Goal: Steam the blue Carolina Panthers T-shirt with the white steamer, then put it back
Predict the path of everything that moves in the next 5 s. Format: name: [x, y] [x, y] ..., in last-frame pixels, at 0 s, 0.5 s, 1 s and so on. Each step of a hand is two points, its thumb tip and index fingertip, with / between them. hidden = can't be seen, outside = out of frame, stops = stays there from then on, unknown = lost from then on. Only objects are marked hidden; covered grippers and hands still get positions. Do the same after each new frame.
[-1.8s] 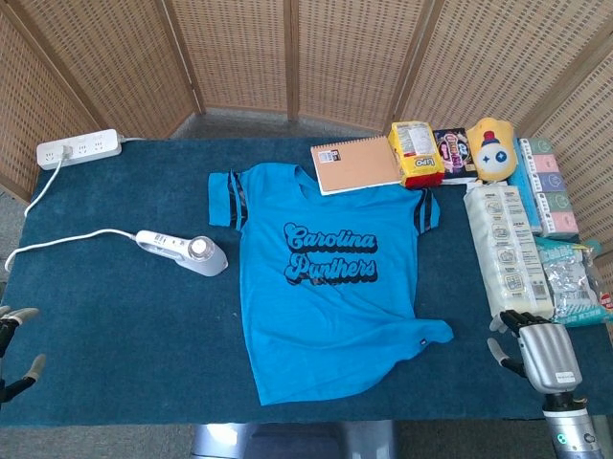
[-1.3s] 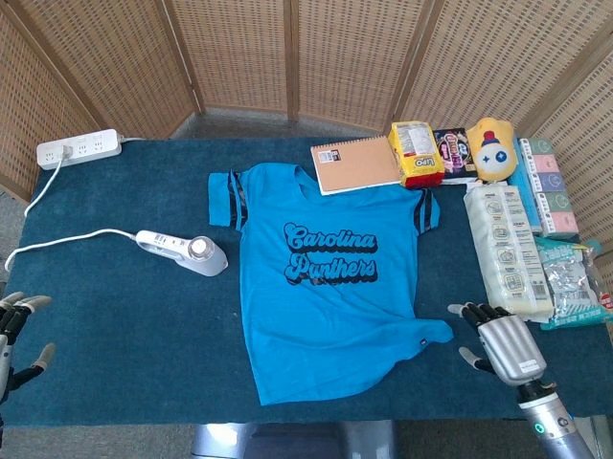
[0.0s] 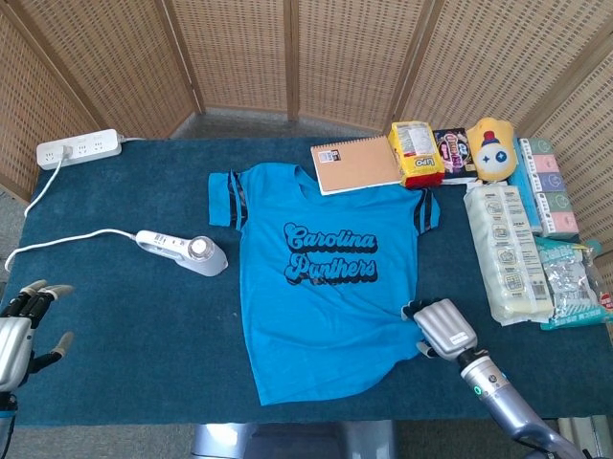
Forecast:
left robot hand: [70, 334]/[73, 289] [71, 334]/[74, 289] [74, 332]/[77, 287] [74, 331]/[76, 286] [68, 331]/[69, 286] [67, 331]/[69, 285] [82, 326]/[87, 280] [96, 305]/[103, 256] [106, 278]/[115, 227] [125, 258]/[137, 212] [152, 248]/[167, 206]
right robot hand: [419, 344]/[403, 316] [421, 349]/[413, 329] [420, 348]/[418, 335] [425, 349]/[412, 318] [420, 347]/[404, 318] [416, 339]/[407, 326] [416, 337]/[409, 329] [418, 338]/[411, 331] [420, 337]/[414, 330] [424, 334]/[418, 328] [430, 332]/[424, 326]

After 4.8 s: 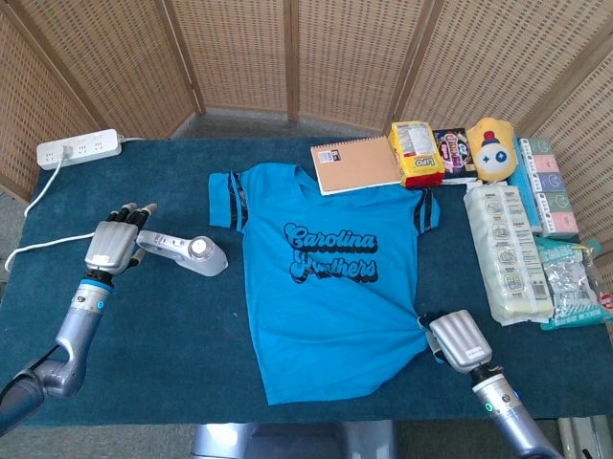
white handheld steamer: [186, 252] [186, 252] [186, 253] [183, 253] [182, 255] [196, 255] [234, 262] [277, 273] [306, 292] [286, 284] [270, 272]
left robot hand: [143, 249]/[155, 206] [166, 247]/[185, 206] [176, 245]/[189, 223] [174, 247]/[182, 234] [169, 251]/[179, 234] [181, 251]/[192, 234] [221, 258]/[233, 241] [264, 270]/[277, 254] [294, 288]/[310, 273] [273, 280]/[288, 266] [258, 269]/[272, 253]
right robot hand: [427, 333]/[421, 327] [434, 331]/[428, 325] [439, 330]/[433, 323] [441, 328]/[435, 322] [441, 327]/[436, 321] [443, 328]/[437, 322] [445, 330]/[440, 324] [449, 332]/[443, 326] [448, 334]/[443, 327] [436, 341]/[430, 335] [424, 349]/[417, 343]

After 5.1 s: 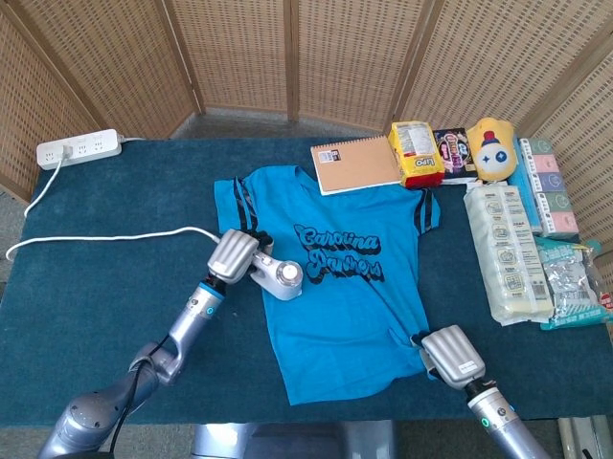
white handheld steamer: [267, 270] [298, 288] [303, 299] [292, 295] [298, 307] [301, 318] [284, 290] [282, 280] [304, 297] [289, 289] [251, 265]
left robot hand: [255, 267]/[269, 251] [284, 285]/[302, 270] [289, 297]/[308, 282] [277, 291]/[293, 275] [284, 304]/[302, 290] [288, 315]/[307, 301] [271, 288]/[288, 273] [269, 278]/[285, 263] [291, 296]/[310, 280] [276, 287]/[294, 271] [239, 263]/[253, 246]

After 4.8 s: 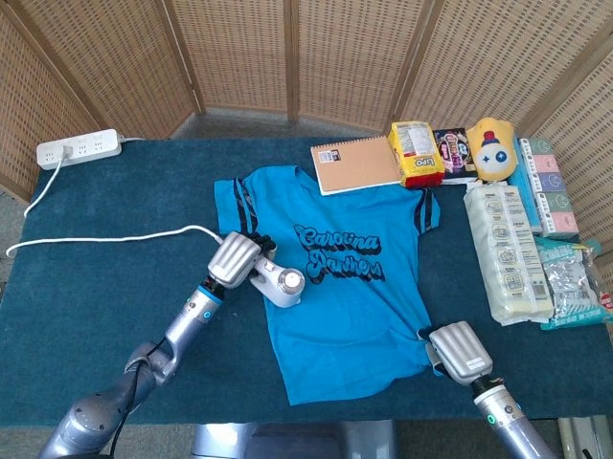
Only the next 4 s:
white handheld steamer: [268, 273] [226, 253] [190, 244] [206, 249] stops
left robot hand: [256, 272]/[271, 254] [213, 251]/[225, 233] [175, 244]/[185, 225] [193, 248]/[204, 229] [194, 246]/[211, 209] [187, 247]/[193, 195] [183, 248]/[186, 198] [165, 263]/[165, 208] [115, 291]/[107, 231]
right robot hand: [427, 345]/[420, 339] [424, 345]/[418, 339] [417, 345]/[410, 339] [421, 344]/[415, 339] [420, 344]/[414, 339] [420, 344]/[413, 339] [425, 346]/[412, 328] [434, 346]/[420, 303] [445, 327]/[439, 282]

